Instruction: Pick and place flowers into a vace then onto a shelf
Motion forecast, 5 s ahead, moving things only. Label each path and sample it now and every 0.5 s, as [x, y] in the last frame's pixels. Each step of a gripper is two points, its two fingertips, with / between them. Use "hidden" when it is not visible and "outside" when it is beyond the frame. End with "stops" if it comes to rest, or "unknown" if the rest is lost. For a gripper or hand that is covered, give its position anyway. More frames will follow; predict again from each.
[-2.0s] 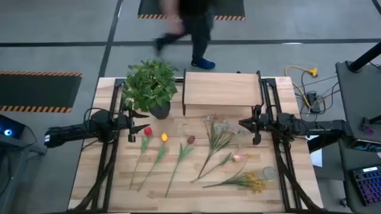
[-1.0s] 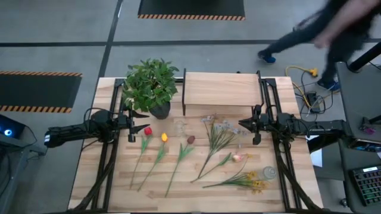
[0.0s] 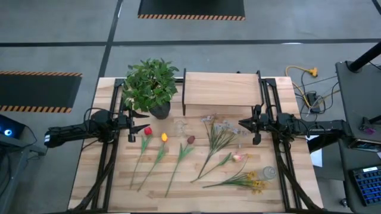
robot's left gripper: [148, 117]/[148, 124] [148, 117]/[148, 124] [148, 117]/[148, 124] [148, 117]/[148, 124] [148, 117]/[148, 124] [148, 117]/[148, 124] [148, 117]/[148, 124] [148, 116]/[148, 123] [144, 120]/[143, 127] [145, 127]/[141, 132] [142, 133]/[141, 137]

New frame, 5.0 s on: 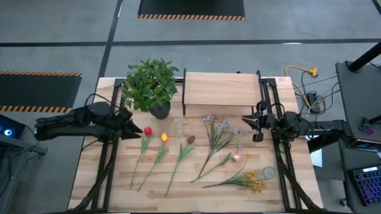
red tulip: [142, 153] [142, 153] [142, 153] [142, 153] [142, 153] [142, 153] [143, 154] [151, 151] [165, 143] [177, 131] [182, 121]
robot's left gripper: [142, 133]/[141, 137] [137, 139]/[138, 142] [137, 150]/[139, 153] [136, 155]/[140, 158] [137, 155]/[142, 158] [140, 156]/[144, 160] [141, 158]/[142, 158] [144, 158]/[144, 158] [170, 149]/[170, 149] [182, 128]/[182, 128] [182, 117]/[182, 117]

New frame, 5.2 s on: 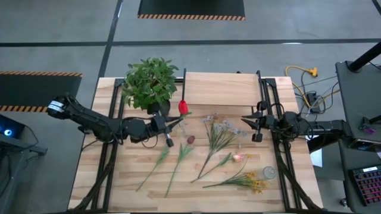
red tulip: [183, 118] [182, 117] [184, 119] [185, 121] [188, 124] stops
robot's left gripper: [182, 116]/[182, 116] [182, 115]/[182, 115] [182, 116]/[182, 116] [181, 118]/[182, 119] [180, 114]/[183, 120] [175, 124]/[177, 131] [166, 150]/[168, 155] [160, 153]/[162, 158] [162, 156]/[165, 160] [162, 156]/[165, 161] [161, 159]/[161, 160]

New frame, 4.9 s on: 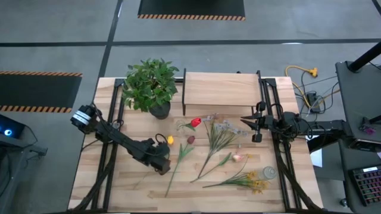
yellow tulip: [157, 162] [164, 159] [175, 151] [178, 139] [182, 124] [184, 116] [183, 116] [182, 115] [184, 113] [185, 112] [186, 111]
robot's left gripper: [162, 158]/[163, 160] [165, 160]/[165, 160] [180, 152]/[180, 152] [182, 135]/[182, 135] [185, 119]/[185, 119] [185, 114]/[185, 114] [185, 112]/[185, 112] [185, 114]/[185, 114] [185, 116]/[186, 118] [184, 112]/[187, 122] [180, 115]/[182, 126]

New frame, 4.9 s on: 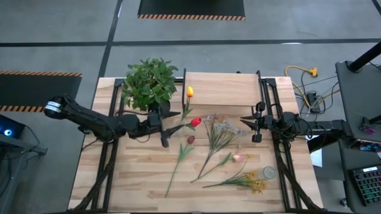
dark maroon tulip: [179, 162] [179, 162] [179, 162] [179, 162] [179, 162] [179, 162] [179, 162] [180, 163] [183, 163] [196, 163] [188, 146]
robot's left gripper: [180, 112]/[183, 123] [180, 129]/[182, 140] [179, 140]/[180, 150] [182, 148]/[185, 156] [179, 153]/[185, 159] [179, 154]/[185, 160] [178, 156]/[184, 162] [179, 160]/[181, 163] [181, 163]/[181, 163] [197, 161]/[197, 161] [180, 133]/[180, 133]

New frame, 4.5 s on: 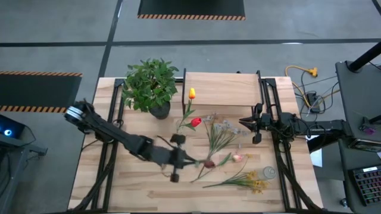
dark maroon tulip: [196, 163] [188, 146] [180, 128] [180, 122] [180, 121] [180, 122] [183, 123] [185, 123] stops
robot's left gripper: [197, 161]/[197, 161] [180, 133]/[180, 133] [181, 117]/[181, 117] [181, 112]/[181, 112] [182, 113]/[182, 113] [184, 116]/[184, 116] [183, 116]/[184, 117] [181, 114]/[185, 125] [176, 128]/[179, 141] [179, 150]/[179, 163] [185, 155]/[186, 167]

